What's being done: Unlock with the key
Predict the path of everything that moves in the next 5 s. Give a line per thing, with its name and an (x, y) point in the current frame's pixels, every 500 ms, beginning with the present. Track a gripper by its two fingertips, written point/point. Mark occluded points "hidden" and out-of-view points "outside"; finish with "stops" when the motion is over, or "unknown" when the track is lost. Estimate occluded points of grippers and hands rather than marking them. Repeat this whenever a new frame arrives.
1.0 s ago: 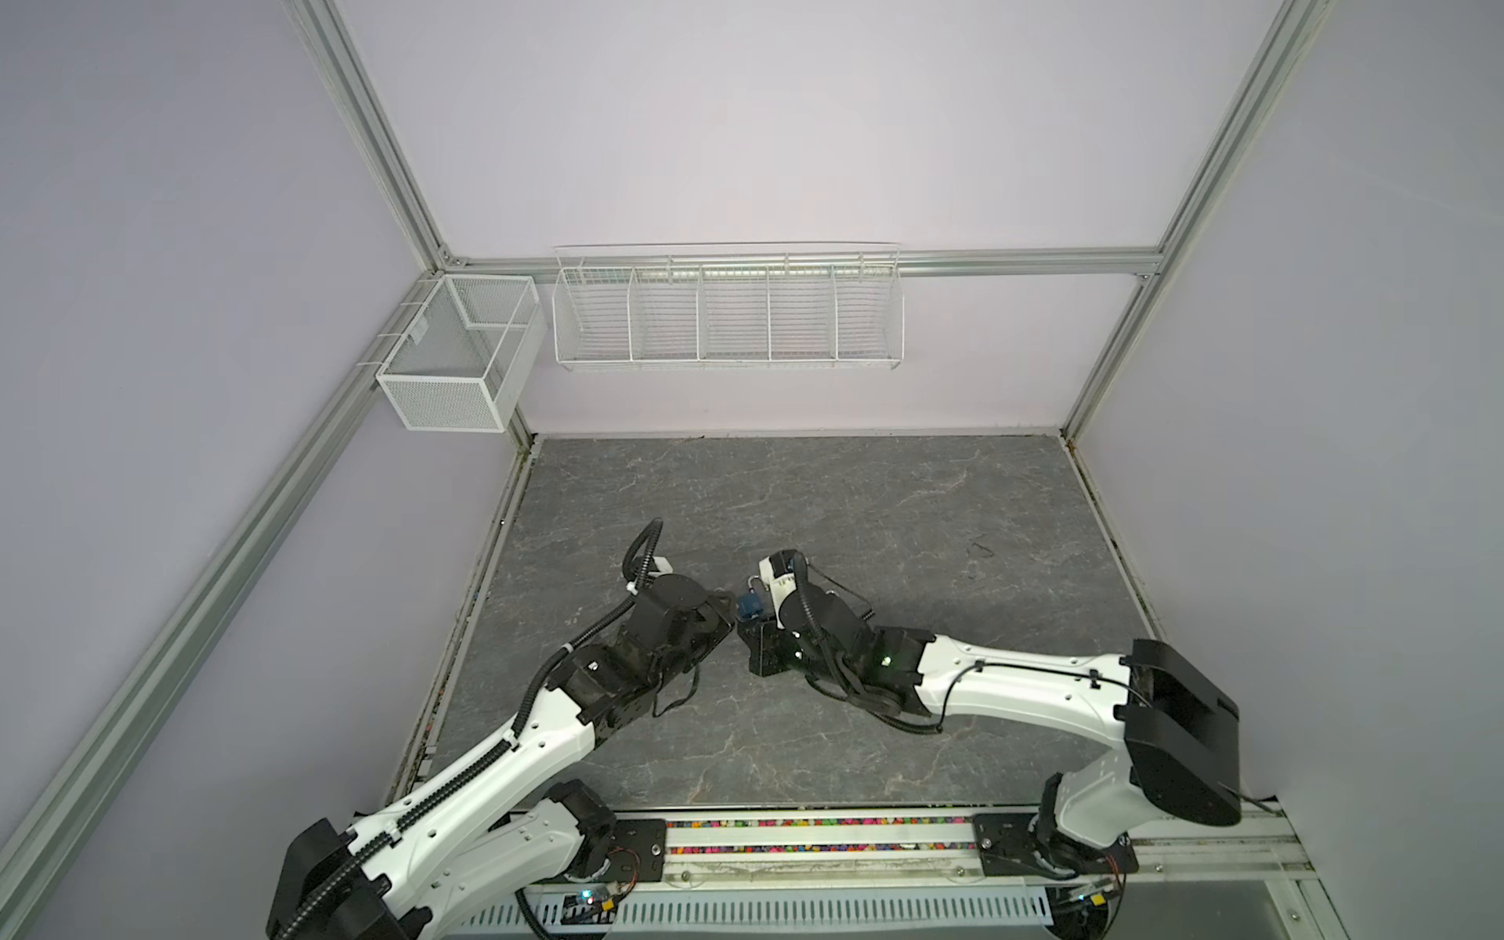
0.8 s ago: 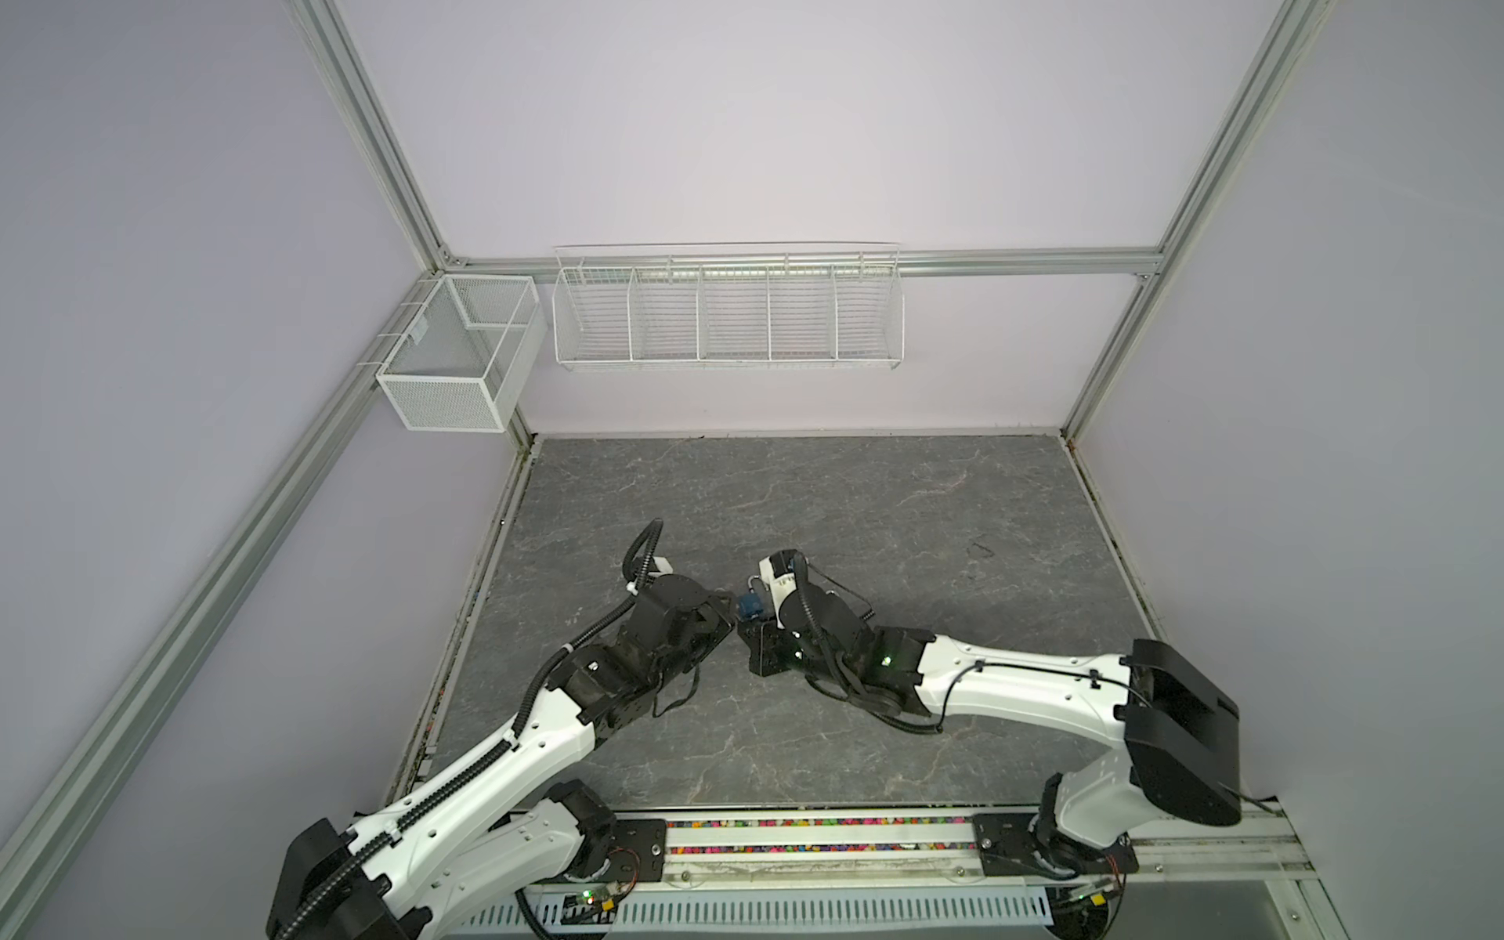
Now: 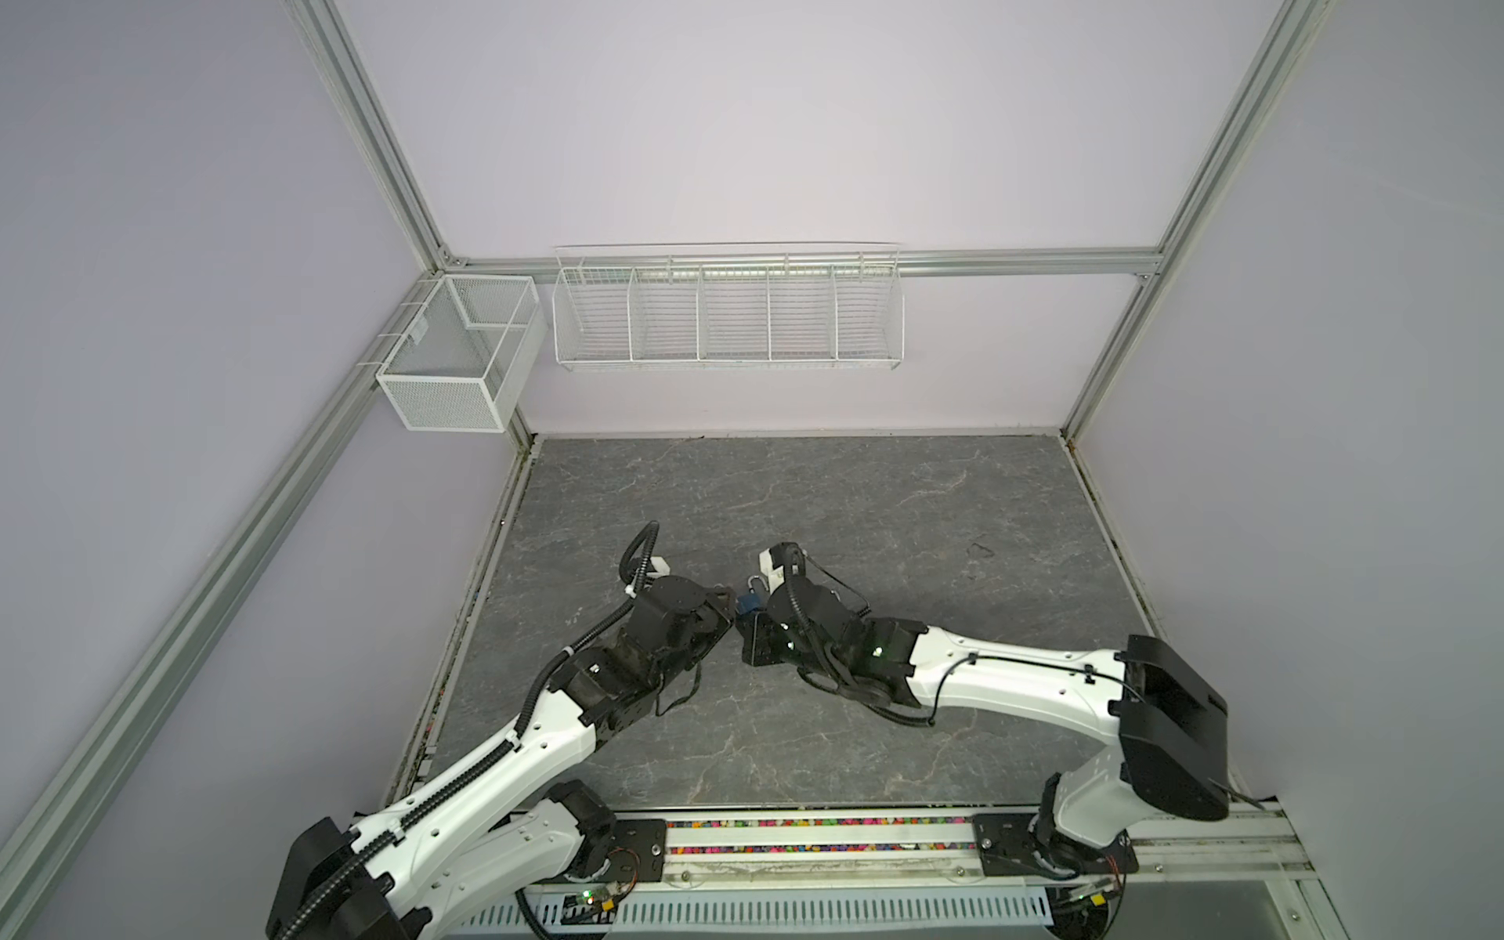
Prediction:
left gripper: (729, 597)/(736, 611) (731, 597)/(738, 611) (732, 593)/(740, 608) (725, 586)/(737, 603) (720, 580)/(732, 596) (721, 584)/(733, 598) (754, 603)/(767, 616) (788, 621)/(802, 633) stops
right gripper: (743, 613)/(738, 623) (745, 609)/(740, 618) (747, 603)/(743, 612) (747, 596)/(742, 605) (747, 591)/(743, 600) (761, 587)/(758, 598) (783, 598)/(787, 615) (804, 609)/(817, 631) (802, 608)/(817, 632) (798, 599)/(815, 631) (794, 592)/(813, 630)

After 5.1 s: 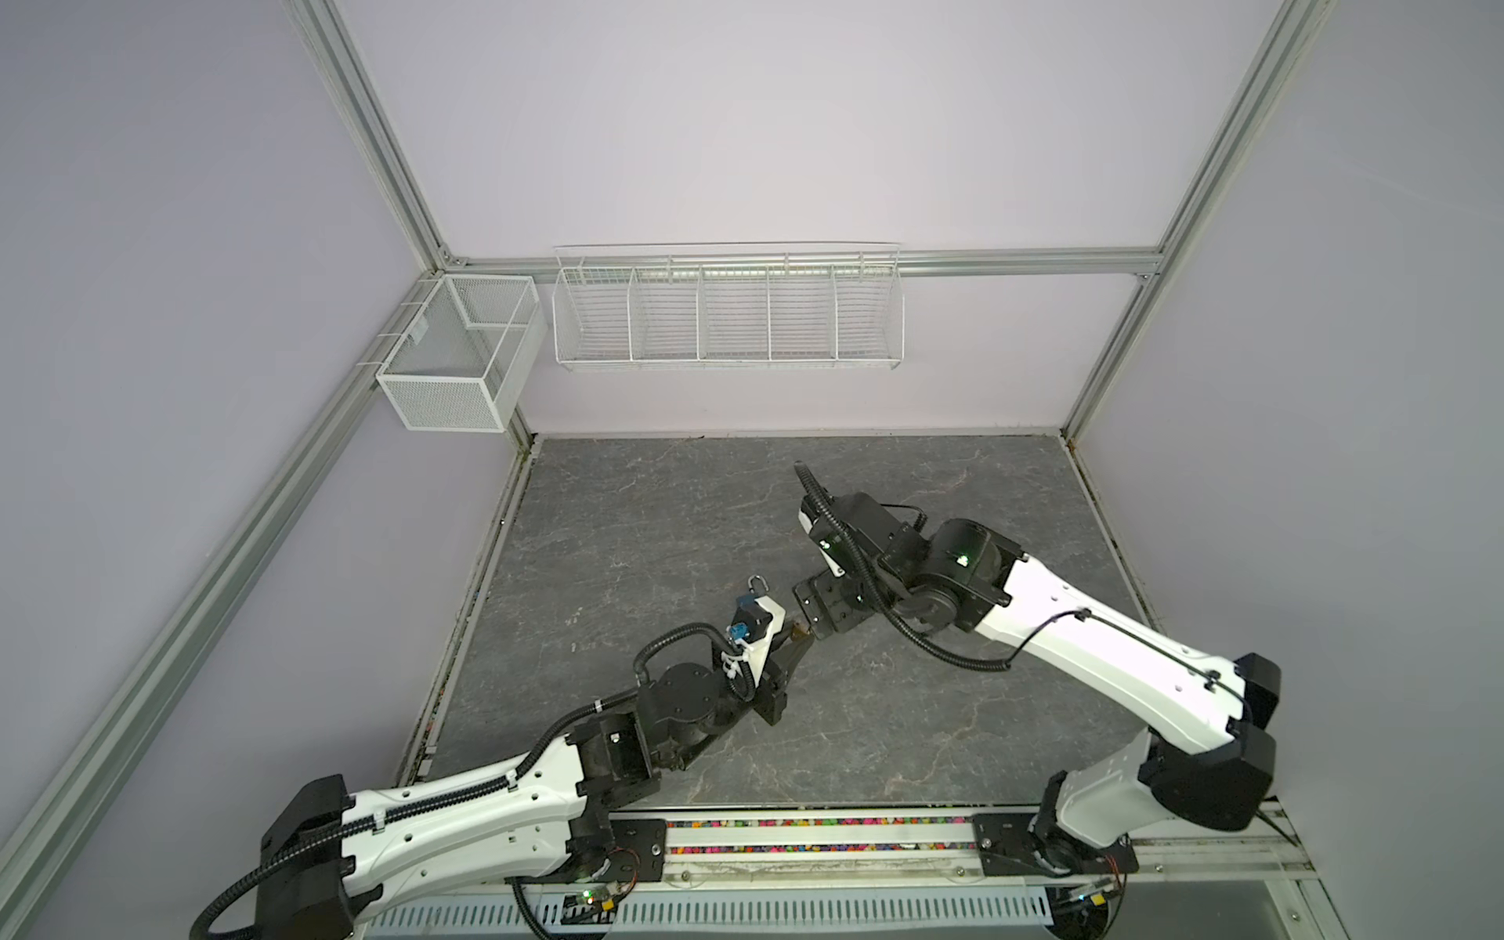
brass padlock: (799, 627) (799, 625) hidden hidden hidden hidden hidden (804, 698) stops
left gripper: (794, 625)/(808, 637) (792, 623)/(806, 634) (798, 643)/(812, 652) (805, 666)/(817, 676) (812, 683)/(820, 697) (812, 686)/(819, 700) (810, 682)/(818, 696) (818, 660)/(828, 673) (717, 581)/(731, 595) (622, 539)/(639, 545) (604, 555)/(627, 555)
right gripper: (794, 592)/(813, 630) (815, 604)/(832, 639) (855, 604)/(866, 636) (882, 609)/(886, 637) (886, 614)/(886, 640) (889, 611)/(889, 636) (898, 609)/(898, 633) (912, 602)/(912, 625) (971, 582)/(968, 602) (1015, 565)/(1010, 584) (1013, 557)/(1006, 580)

